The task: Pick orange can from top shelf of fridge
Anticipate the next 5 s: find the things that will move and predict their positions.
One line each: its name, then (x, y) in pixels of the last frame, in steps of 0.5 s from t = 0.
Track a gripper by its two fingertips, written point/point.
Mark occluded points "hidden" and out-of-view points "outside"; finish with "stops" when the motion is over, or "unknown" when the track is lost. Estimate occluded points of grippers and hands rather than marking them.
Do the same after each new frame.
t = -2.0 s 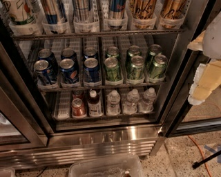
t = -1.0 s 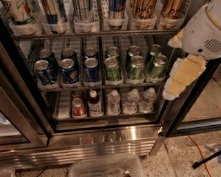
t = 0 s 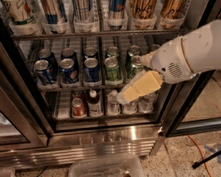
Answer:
robot gripper with yellow fingers: (119, 100)/(141, 59) (114, 105)/(139, 62) (108, 110)/(137, 66) (106, 109)/(140, 66) (113, 97)/(150, 62) (119, 85)/(160, 57) (121, 80)/(162, 55) (128, 87)/(172, 69) (124, 86)/(169, 69) (114, 81)/(160, 63) (109, 79)/(157, 61)

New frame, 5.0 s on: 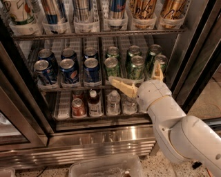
robot gripper with yellow fingers: (109, 79)/(157, 61) (100, 78)/(152, 61) (103, 75)/(159, 63) (110, 72)/(168, 62) (116, 69)/(176, 59) (120, 68)/(180, 58) (130, 65)/(192, 54) (134, 63)/(197, 52) (138, 62)/(201, 50) (139, 58)/(201, 49) (139, 53)/(201, 46)

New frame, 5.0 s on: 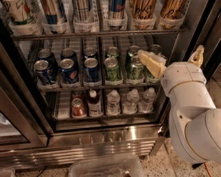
robot gripper with yellow fingers: (139, 53)/(201, 46) (141, 49)/(202, 42) (145, 39)/(205, 35) (146, 33)/(207, 28) (144, 34)/(205, 25) (144, 30)/(206, 23) (145, 26)/(208, 19) (143, 28)/(206, 19) (141, 30)/(204, 20) (143, 29)/(198, 19) (153, 24)/(185, 18)

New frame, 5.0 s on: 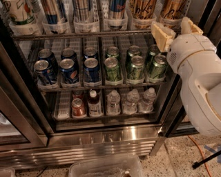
robot gripper with yellow fingers: (153, 24)/(185, 18) (152, 24)/(186, 18) (152, 23)/(187, 17) (151, 20)/(187, 15) (152, 18)/(186, 13) (155, 10)/(189, 9) (157, 6)/(190, 6) (157, 4)/(189, 4) (157, 5)/(188, 3) (158, 5)/(187, 4) (160, 5)/(187, 4)

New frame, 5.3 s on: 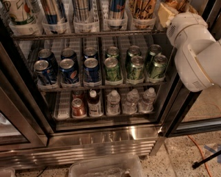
orange LaCroix can: (174, 10) (174, 9) (175, 7) (176, 6) (178, 3) (180, 1) (182, 0) (181, 2) (180, 4) (177, 9) (175, 15)
robot gripper with yellow fingers: (161, 5)/(186, 4) (162, 3)/(188, 3) (162, 2)/(189, 1) (162, 1)/(190, 0) (163, 1)/(192, 0) (164, 0)/(194, 0) (165, 0)/(196, 0) (163, 1)/(196, 0) (162, 5)/(194, 1) (159, 13)/(191, 8) (156, 22)/(189, 16)

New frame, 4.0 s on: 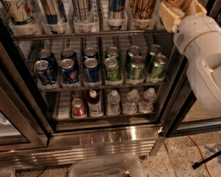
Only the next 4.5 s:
orange LaCroix can: (180, 4) (177, 9) (175, 15) (171, 19) (137, 31) (111, 46) (133, 62) (155, 79) (162, 84) (146, 93)
robot gripper with yellow fingers: (162, 5)/(194, 1) (159, 13)/(191, 8) (156, 22)/(189, 16) (153, 29)/(185, 21) (120, 42)/(149, 30) (97, 60)/(122, 42) (120, 77)/(141, 57) (142, 95)/(159, 71) (149, 100)/(165, 76) (137, 110)/(147, 79)

